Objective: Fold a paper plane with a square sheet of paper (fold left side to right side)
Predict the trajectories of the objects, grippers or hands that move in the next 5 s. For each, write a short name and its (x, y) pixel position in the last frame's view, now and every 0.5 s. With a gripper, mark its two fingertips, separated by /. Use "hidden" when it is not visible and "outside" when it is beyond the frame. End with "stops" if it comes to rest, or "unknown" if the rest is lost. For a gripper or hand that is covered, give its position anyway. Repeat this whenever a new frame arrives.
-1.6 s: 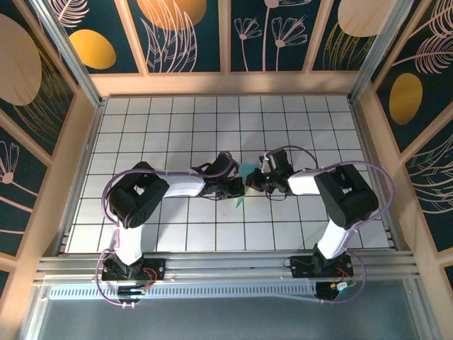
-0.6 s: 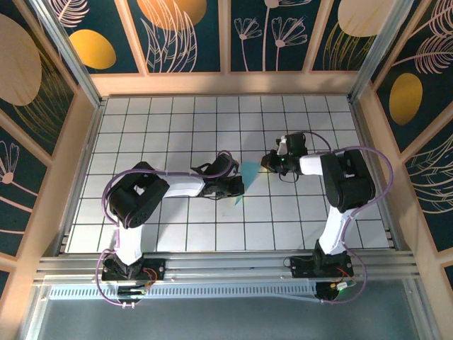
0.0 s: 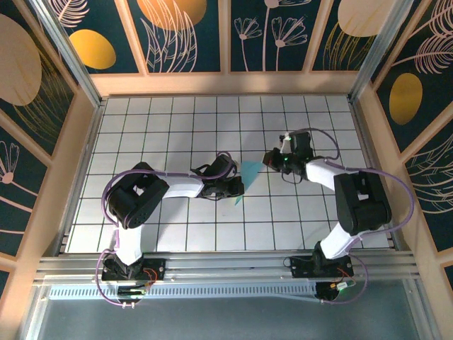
robot's left gripper: (241, 191)/(241, 191) (241, 191)/(241, 191) (240, 189)/(240, 189) (242, 197)/(242, 197) (242, 197)/(242, 197) (240, 198)/(240, 198) (240, 199)/(240, 199) (239, 199)/(239, 199) (240, 200)/(240, 200) (238, 203)/(238, 203) (237, 205)/(237, 205)
robot's right gripper: (263, 161)/(263, 161) (247, 182)/(247, 182) stops

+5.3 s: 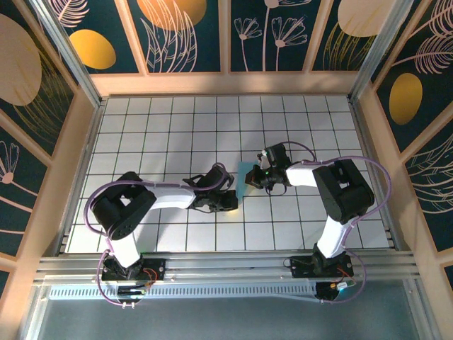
robot's left gripper: (236, 207)/(236, 207) (233, 204)/(233, 204) (241, 196)/(241, 196) (239, 197)/(239, 197) (239, 197)/(239, 197) (239, 197)/(239, 197) (238, 197)/(238, 197) (240, 194)/(240, 194) (245, 191)/(245, 191) (239, 200)/(239, 200) (229, 207)/(229, 207)
robot's right gripper: (246, 183)/(246, 183) (246, 183)/(246, 183) (245, 183)/(245, 183) (246, 182)/(246, 182) (241, 187)/(241, 187) (244, 185)/(244, 185) (251, 168)/(251, 168) (248, 173)/(248, 173) (248, 173)/(248, 173) (247, 175)/(248, 175) (247, 167)/(252, 168)

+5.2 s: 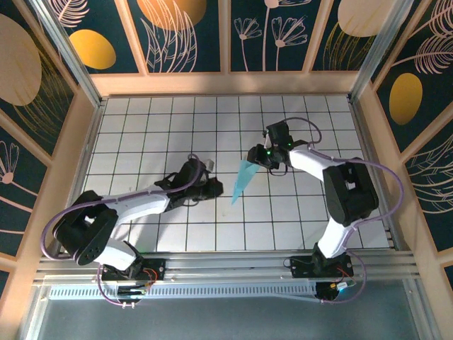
blue paper plane: (244, 178) (245, 178) (245, 178) (245, 178) (244, 178) (244, 174) (246, 164) (234, 173) (235, 180) stops
robot's left gripper: (222, 189)/(222, 189) (196, 176)/(205, 173) (186, 180)/(197, 176) (186, 181)/(197, 176) (185, 181)/(197, 176) (180, 173)/(193, 165) (190, 168)/(198, 161) (199, 174)/(204, 169) (202, 182)/(208, 176) (218, 180)/(224, 175) (224, 178)/(231, 173)
robot's right gripper: (249, 159)/(257, 162) (229, 154)/(241, 158) (236, 169)/(245, 170) (238, 172)/(245, 173) (241, 177)/(244, 177) (243, 170)/(243, 170) (253, 164)/(253, 164) (242, 171)/(242, 171) (242, 178)/(242, 178) (243, 181)/(243, 181) (243, 182)/(243, 182)

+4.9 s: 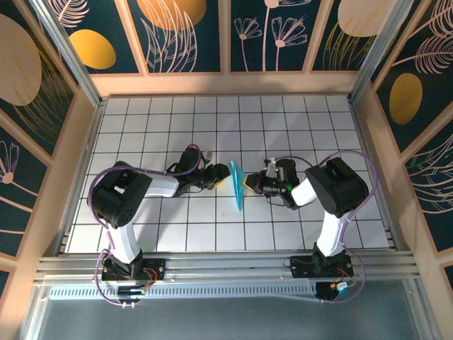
robot's right gripper: (243, 182)/(243, 182) (243, 182)/(243, 182) (243, 182)/(244, 182) (243, 180)/(243, 180) (243, 180)/(244, 181) (244, 173)/(252, 176) (231, 189)/(241, 190) (232, 189)/(241, 190) (237, 190)/(242, 191) (236, 194)/(239, 194) (235, 193)/(237, 193)

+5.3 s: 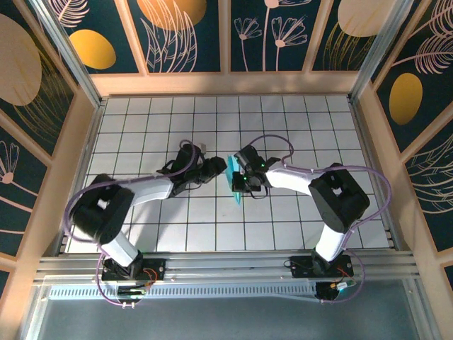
blue paper plane: (234, 176) (233, 147) stops
robot's left gripper: (218, 171)/(225, 166) (181, 164)/(196, 157) (164, 174)/(181, 167) (164, 176)/(181, 169) (162, 177)/(180, 170) (160, 174)/(179, 166) (159, 173)/(179, 166) (159, 172)/(179, 163) (135, 162)/(154, 148) (117, 161)/(138, 146) (106, 168)/(130, 154)
robot's right gripper: (236, 188)/(236, 188) (234, 154)/(234, 154) (231, 149)/(231, 149) (232, 152)/(233, 153) (230, 153)/(235, 153) (230, 153)/(237, 153) (228, 153)/(237, 153) (229, 147)/(243, 147) (275, 141)/(298, 144) (308, 150)/(332, 157) (303, 155)/(327, 159)

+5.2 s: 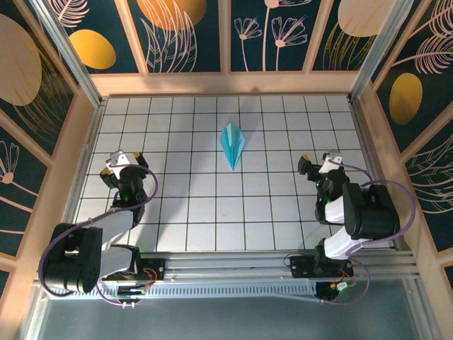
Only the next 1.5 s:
robot's left gripper: (108, 167)/(132, 155) (113, 165)/(139, 156) (115, 162)/(141, 155) (114, 159)/(139, 151)

